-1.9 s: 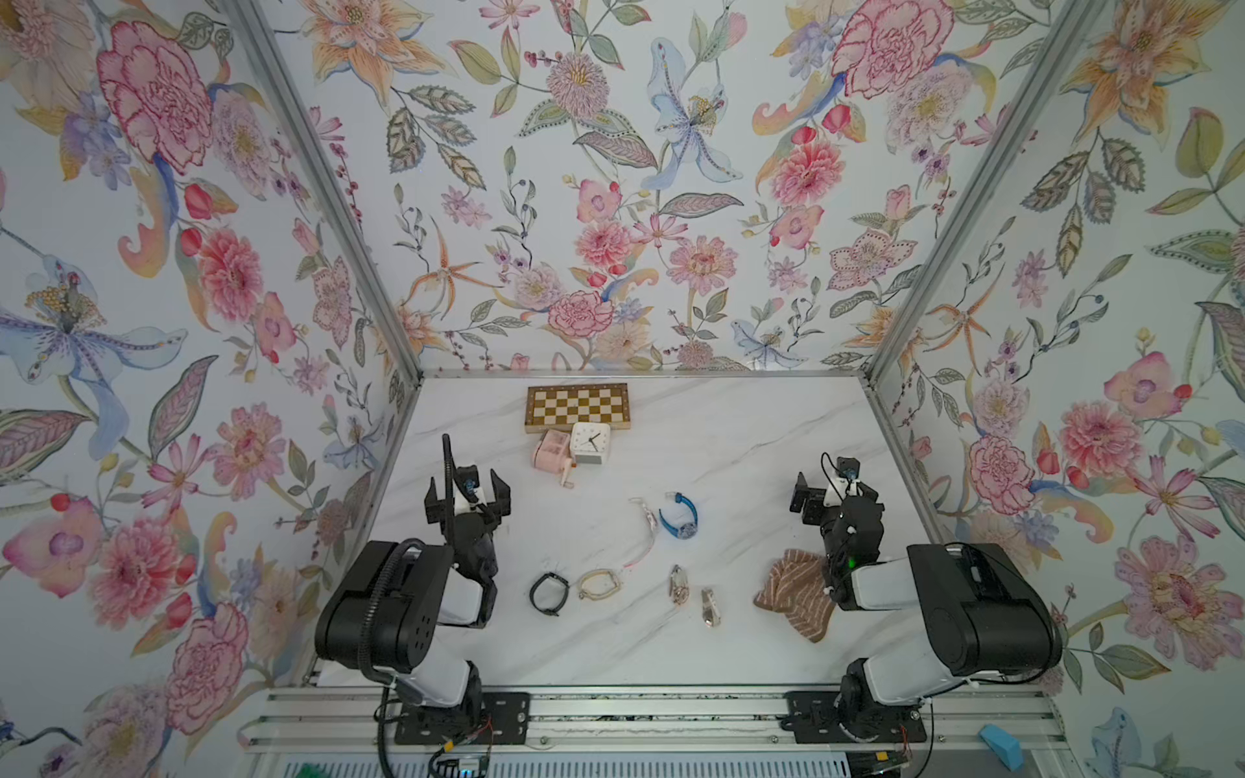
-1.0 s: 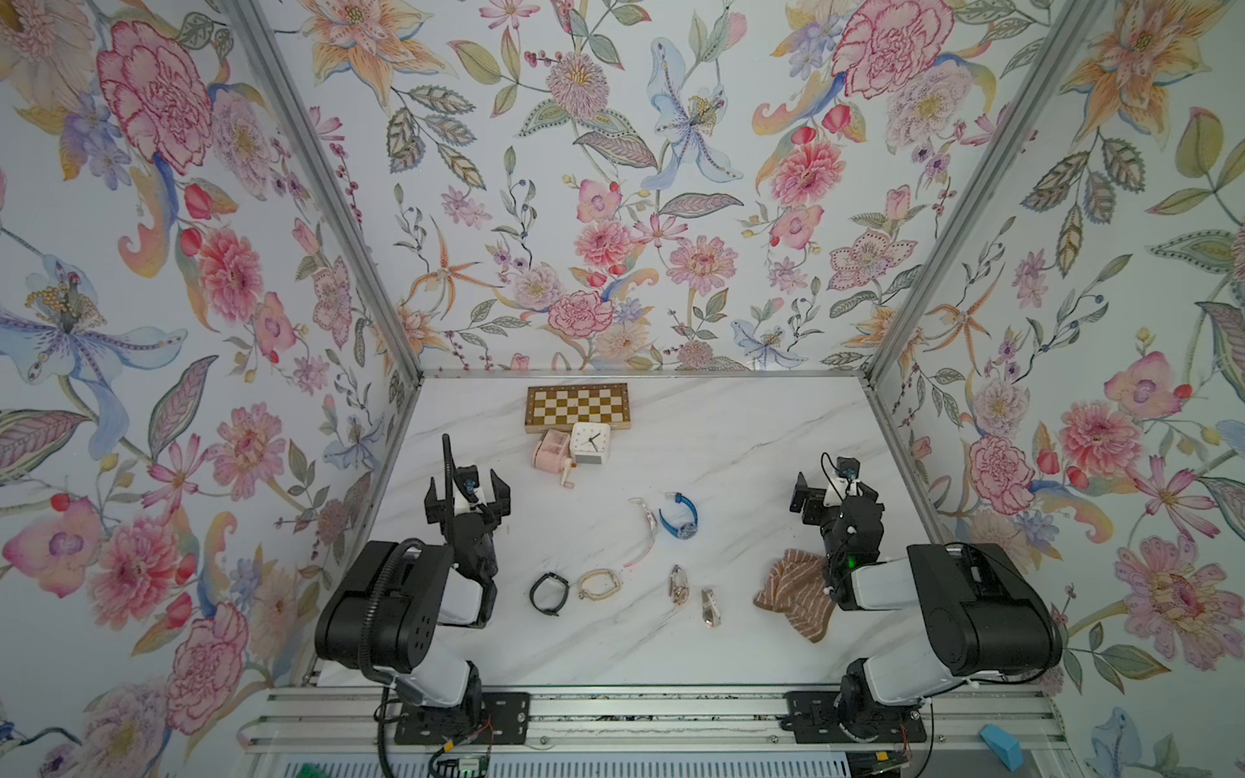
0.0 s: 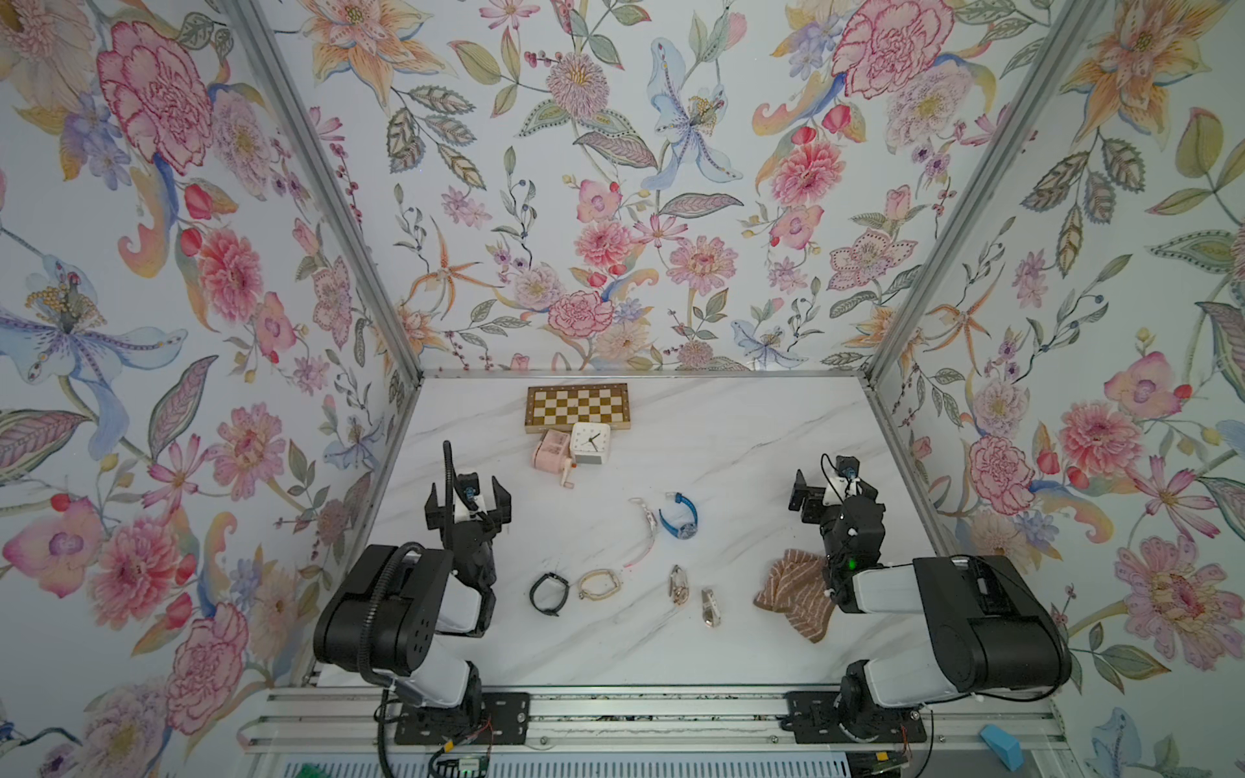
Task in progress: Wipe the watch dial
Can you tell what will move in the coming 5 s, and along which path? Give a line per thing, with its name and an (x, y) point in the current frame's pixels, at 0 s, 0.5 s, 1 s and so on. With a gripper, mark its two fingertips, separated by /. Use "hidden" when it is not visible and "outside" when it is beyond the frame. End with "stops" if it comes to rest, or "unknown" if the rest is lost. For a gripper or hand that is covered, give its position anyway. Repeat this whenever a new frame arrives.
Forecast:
robot's left gripper: (440, 485)/(492, 479) (435, 479)/(489, 471) (427, 425)/(484, 414) (457, 428)/(507, 418) (542, 447)/(584, 448) (657, 461)/(682, 474) (695, 484)/(714, 498) (694, 490)/(709, 500) (684, 500)/(698, 509) (687, 491)/(705, 501) (694, 513)/(708, 520)
robot's right gripper: (800, 469)/(849, 471) (801, 468)/(851, 470) (840, 413)/(881, 432) (804, 413)/(825, 432) (746, 446)/(779, 458) (763, 478)/(798, 494) (807, 490)/(835, 519) (801, 493)/(827, 522) (797, 494)/(824, 522) stops

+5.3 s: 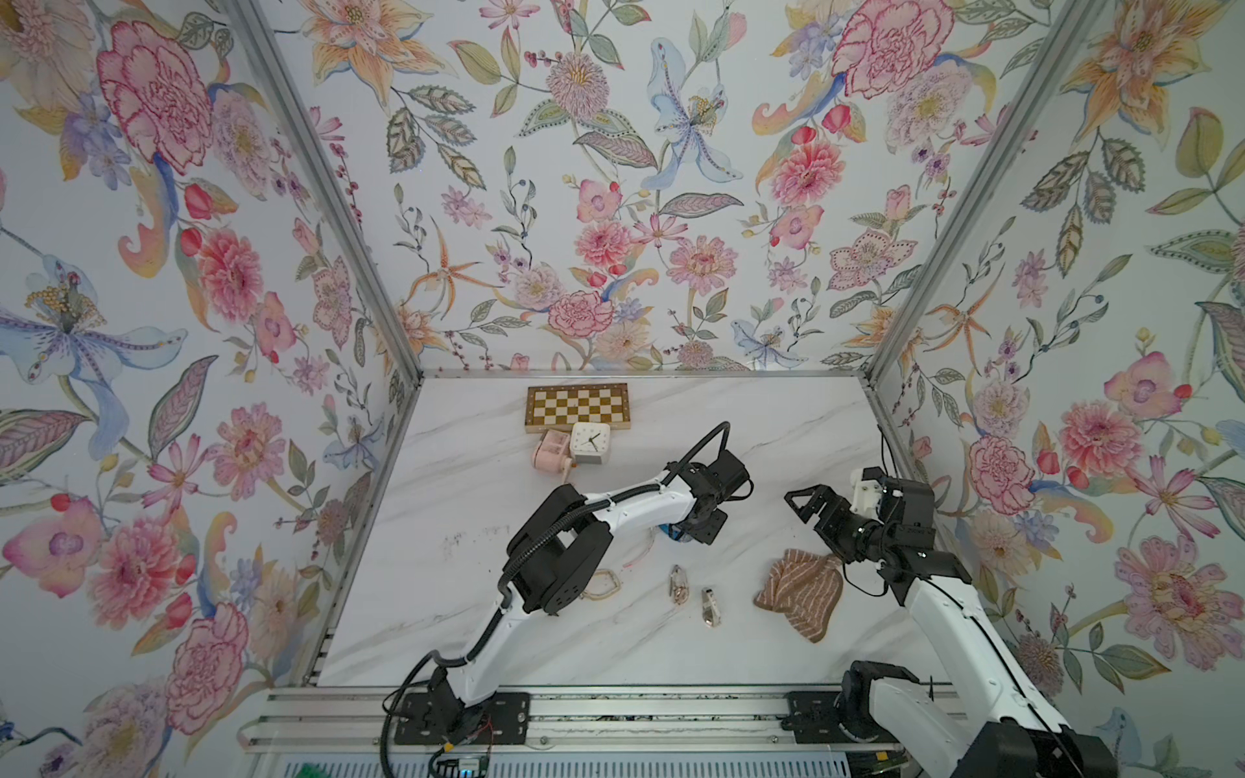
blue watch: (679, 523) (687, 520) (691, 518) (694, 515) (685, 508) (654, 498) (624, 494) (615, 494) (618, 484) (628, 469) (642, 458)
brown striped cloth: (802, 591) (802, 591) (802, 591) (802, 591) (802, 591) (802, 591) (802, 591) (802, 592) (779, 564) (727, 501) (691, 509)
robot's left gripper: (691, 522)/(703, 529) (701, 519)/(710, 525) (704, 510)/(719, 520) (707, 510)/(714, 515) (708, 512)/(709, 512) (656, 465)/(656, 465) (638, 472)/(638, 472) (631, 484)/(631, 484) (631, 479)/(631, 479) (634, 452)/(634, 452) (655, 436)/(655, 436)
robot's right gripper: (789, 494)/(815, 521) (787, 497)/(814, 523) (787, 497)/(813, 524) (786, 497)/(812, 524) (787, 500)/(816, 527) (768, 520)/(807, 540) (765, 537)/(809, 557) (762, 558)/(794, 572) (775, 556)/(775, 557) (749, 474)/(749, 474) (692, 471)/(693, 470)

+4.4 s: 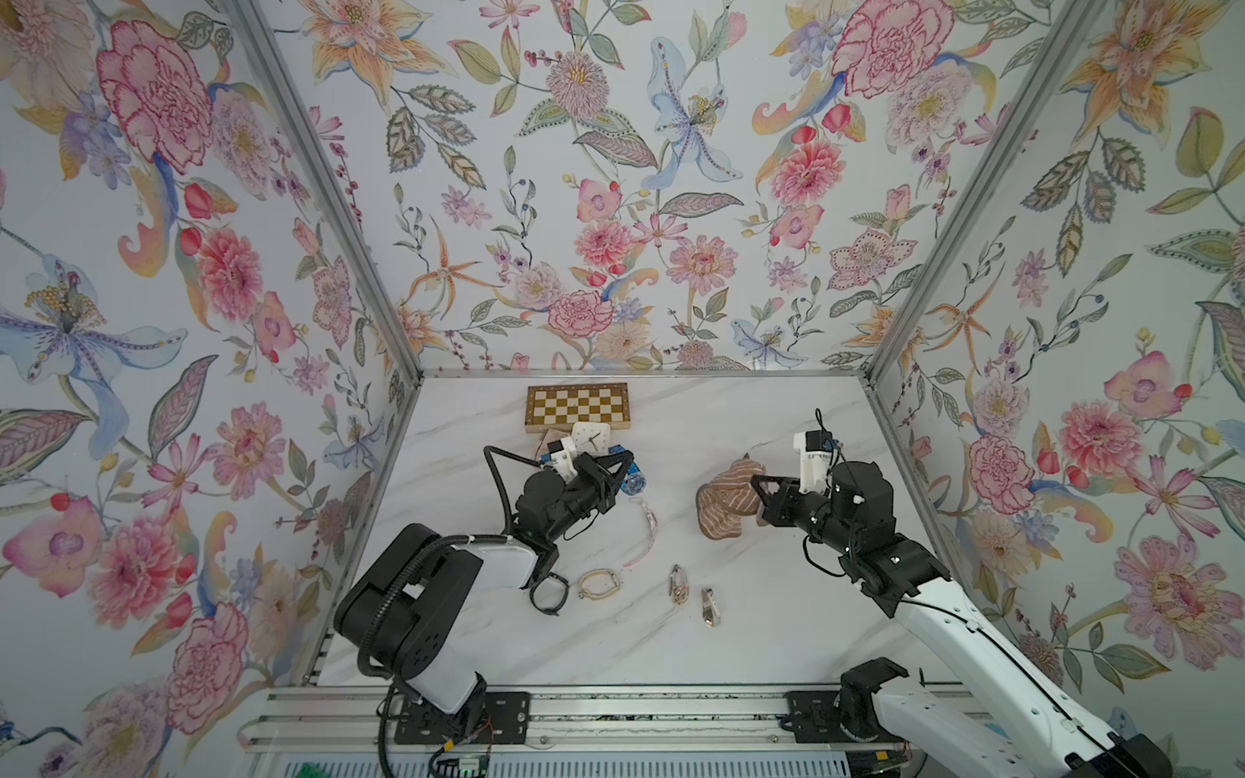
blue watch: (626, 471) (640, 459) (649, 450) stops
brown striped cloth: (731, 500) (696, 508) (667, 513) stops
robot's left gripper: (632, 455)/(632, 454) (654, 435)/(653, 435) stops
robot's right gripper: (754, 479)/(754, 479) (701, 469)/(701, 469) (662, 477)/(662, 477) stops

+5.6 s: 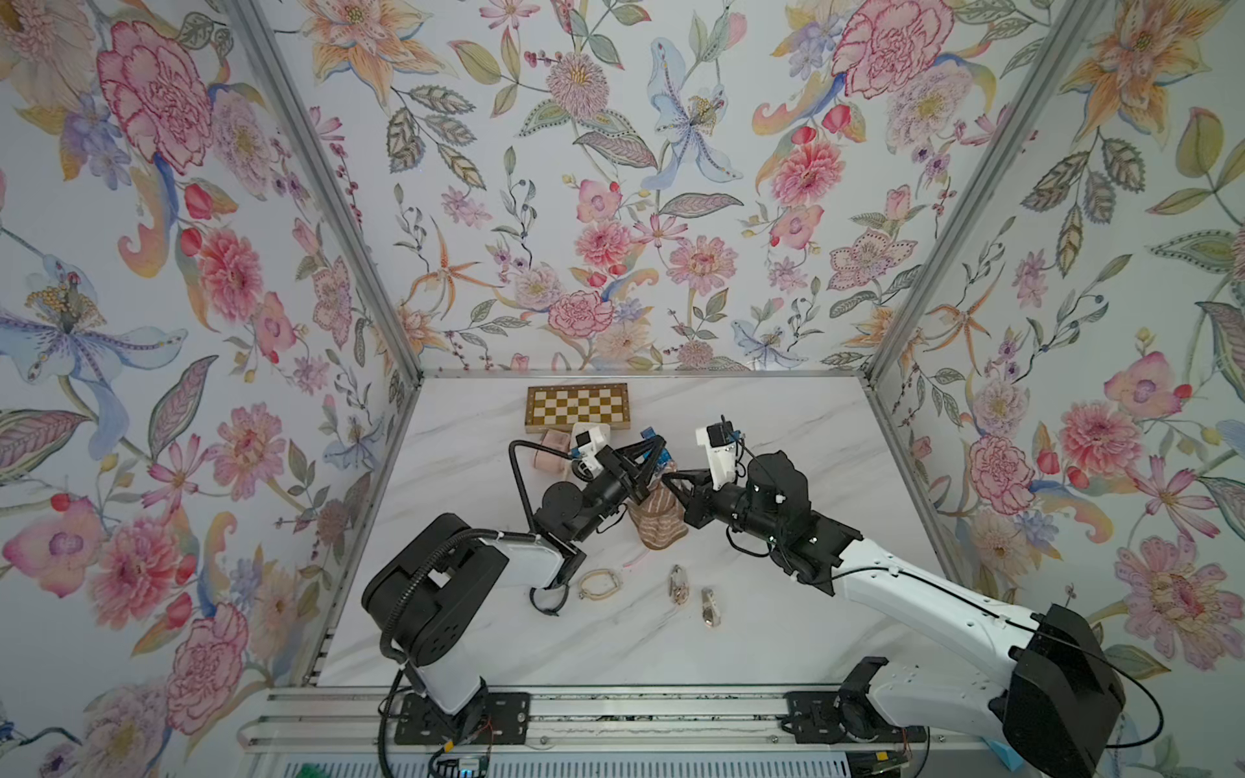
brown striped cloth: (661, 513) (661, 513) (671, 514) (682, 519) (679, 525) (669, 522) (671, 513) (686, 508) (701, 503) (696, 513) (680, 521)
robot's right gripper: (665, 474)/(665, 474) (665, 476)/(665, 476) (670, 473)/(670, 473) (691, 476)/(691, 476) (680, 488)/(680, 488) (674, 478)/(674, 478) (675, 474)/(675, 474) (668, 472)/(669, 472) (704, 469)/(705, 469) (693, 487)/(693, 487) (683, 481)/(683, 481)

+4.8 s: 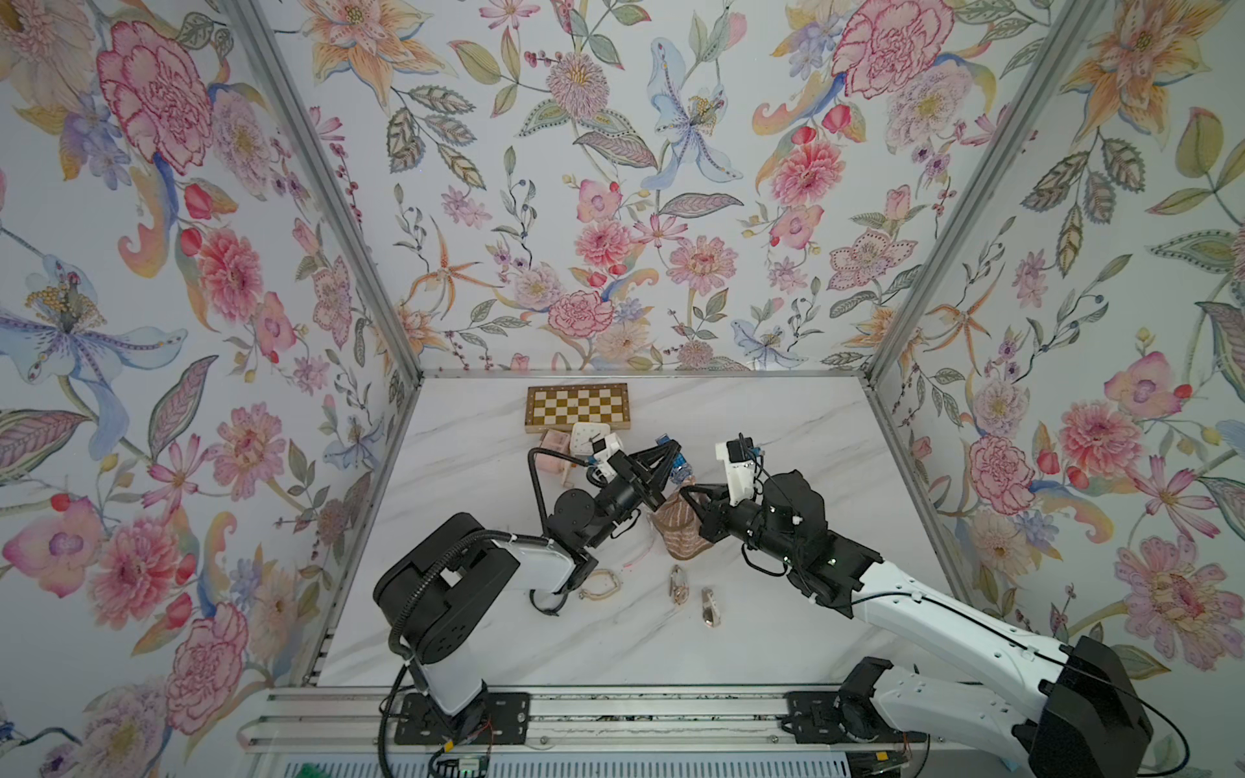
blue watch: (673, 459) (671, 451) (671, 449) (667, 443) (677, 456) (674, 460) (622, 458) (552, 462) (531, 481) stops
brown striped cloth: (683, 521) (675, 521) (673, 513) (671, 508) (706, 488) (747, 492) (756, 505) (746, 509) stops
robot's left gripper: (677, 444)/(677, 444) (676, 439)/(675, 439) (677, 438)/(677, 437) (679, 437)/(679, 437) (682, 441)/(681, 441) (676, 446)/(676, 446) (634, 446)/(634, 445) (555, 470)/(556, 470) (544, 476)/(544, 476) (536, 483)/(551, 478) (543, 458)/(565, 453)
robot's right gripper: (683, 487)/(683, 487) (681, 477)/(681, 477) (682, 470)/(682, 470) (679, 469)/(679, 469) (702, 454)/(702, 454) (768, 443)/(768, 443) (765, 468)/(765, 468) (745, 470)/(746, 470) stops

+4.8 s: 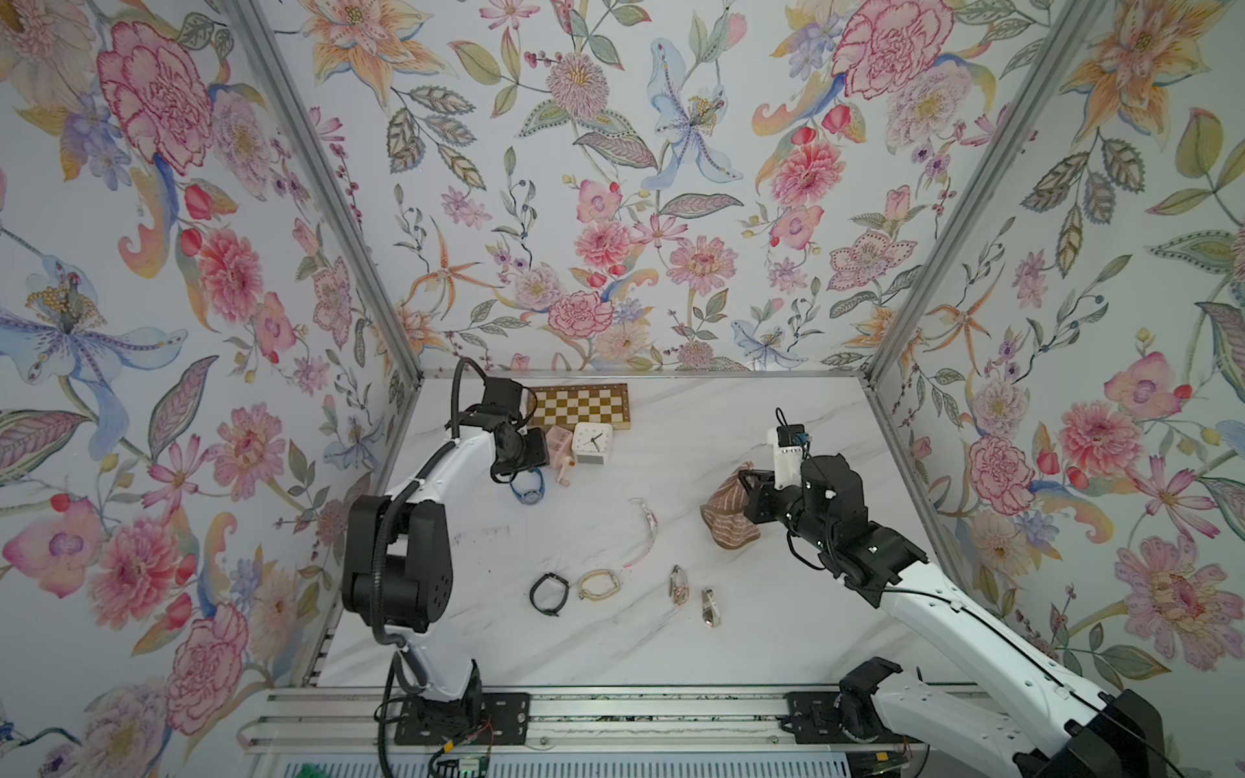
pink and white watch: (644, 531) (644, 531) (644, 531) (644, 531) (644, 531) (646, 527) (650, 491) (655, 455) (656, 438) (649, 447) (642, 451)
brown striped cloth: (733, 508) (747, 515) (749, 521) (751, 523) (751, 523) (751, 523) (734, 516) (716, 510) (693, 506) (664, 506) (646, 505)
robot's left gripper: (525, 462)/(548, 456) (636, 500)/(658, 499) (652, 505)/(670, 502) (647, 508)/(665, 505) (644, 511)/(658, 508) (646, 506)/(656, 504) (650, 505)/(651, 505) (661, 476)/(662, 476) (659, 424)/(660, 425) (650, 429)/(651, 429) (646, 439)/(647, 439)
robot's right gripper: (741, 472)/(741, 472) (750, 479)/(750, 479) (756, 487)/(756, 487) (758, 489)/(758, 489) (758, 490)/(758, 490) (760, 490)/(761, 490) (763, 490)/(763, 490) (757, 485)/(757, 485) (692, 469)/(692, 469) (665, 467)/(665, 467) (646, 465)/(646, 465)

